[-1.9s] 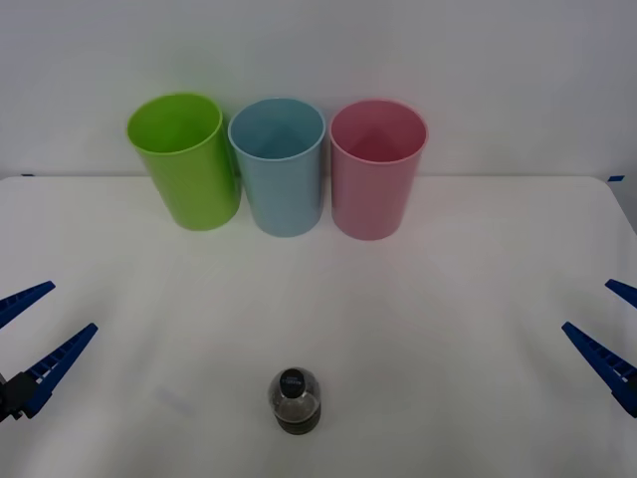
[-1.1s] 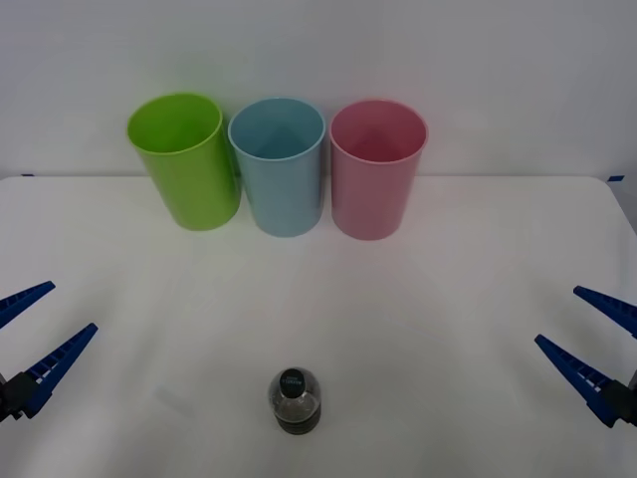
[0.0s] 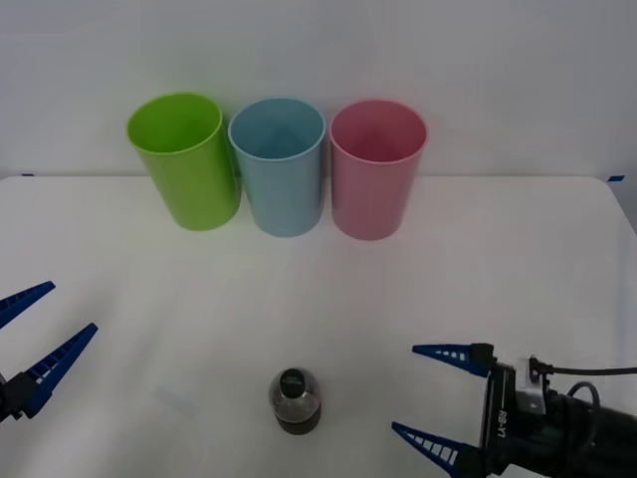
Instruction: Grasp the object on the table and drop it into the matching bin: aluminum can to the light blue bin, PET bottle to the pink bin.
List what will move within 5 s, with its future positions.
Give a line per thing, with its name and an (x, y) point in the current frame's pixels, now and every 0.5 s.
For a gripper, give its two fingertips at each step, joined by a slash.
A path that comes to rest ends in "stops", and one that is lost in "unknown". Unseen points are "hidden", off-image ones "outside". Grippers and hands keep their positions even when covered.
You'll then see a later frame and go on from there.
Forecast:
clear PET bottle with black cap: (296, 401) (296, 401) (296, 401) (296, 401) (296, 401) (294, 401) (299, 395) (310, 383) (344, 342) (407, 268) (413, 194)
robot's right gripper: (400, 419)/(418, 349) (354, 435)/(374, 360) (322, 439)/(343, 368) (284, 434)/(308, 364) (257, 431)/(285, 362) (258, 425)/(283, 366) (267, 402)/(276, 383) (283, 386)/(292, 367) (315, 339)/(326, 321) (370, 266)/(383, 250) (404, 162)/(418, 152)

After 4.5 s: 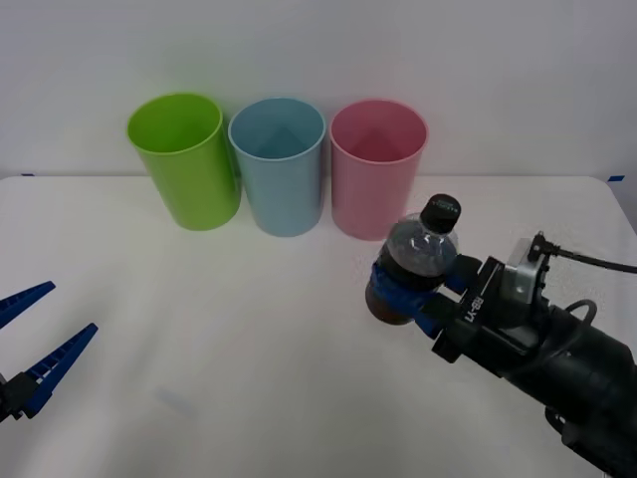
clear PET bottle with black cap: (411, 263) (414, 189) (416, 115) (413, 68) (399, 76) (385, 84) hidden hidden hidden hidden hidden
robot's right gripper: (374, 259)/(387, 244) (405, 155)/(419, 145) (401, 79)/(415, 72) (382, 54)/(397, 49) (362, 50)/(377, 46) (357, 52)/(375, 46) (342, 59)/(395, 42) (357, 79)/(408, 57) (385, 120)/(436, 92) (425, 194)/(471, 157) (473, 271)/(512, 223)

